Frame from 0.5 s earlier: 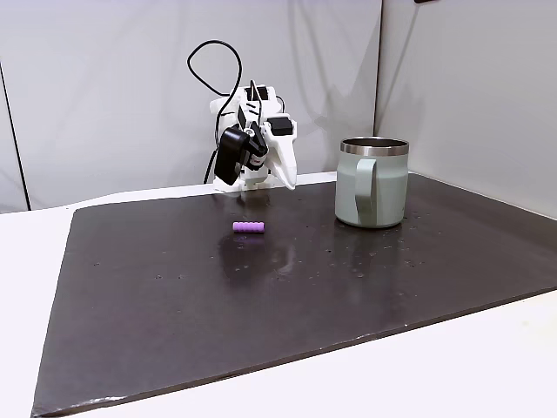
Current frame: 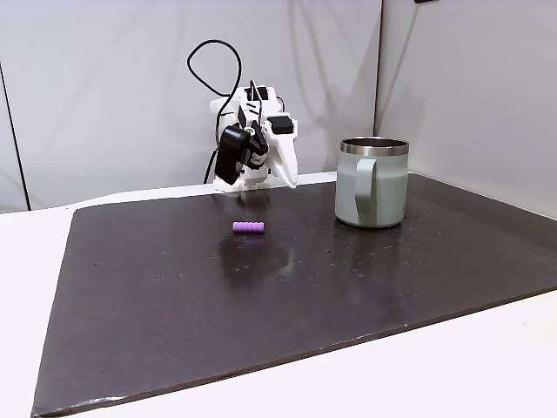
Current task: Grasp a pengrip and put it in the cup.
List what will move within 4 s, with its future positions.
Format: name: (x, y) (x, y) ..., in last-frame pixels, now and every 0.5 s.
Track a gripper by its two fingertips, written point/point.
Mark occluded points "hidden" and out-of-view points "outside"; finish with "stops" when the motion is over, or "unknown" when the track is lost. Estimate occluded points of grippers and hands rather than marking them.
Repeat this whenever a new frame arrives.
purple pen grip: (249, 227) (249, 227) (249, 227) (249, 227) (247, 227) (245, 227) (253, 219) (289, 165) (325, 104)
white robot gripper: (294, 188)/(292, 186) (290, 200)/(288, 198) (285, 212)/(284, 209) (276, 221)/(273, 218) (262, 222)/(259, 219) (247, 225)/(246, 221) (245, 223)/(245, 218) (280, 168)/(277, 165) (317, 105)/(312, 106)

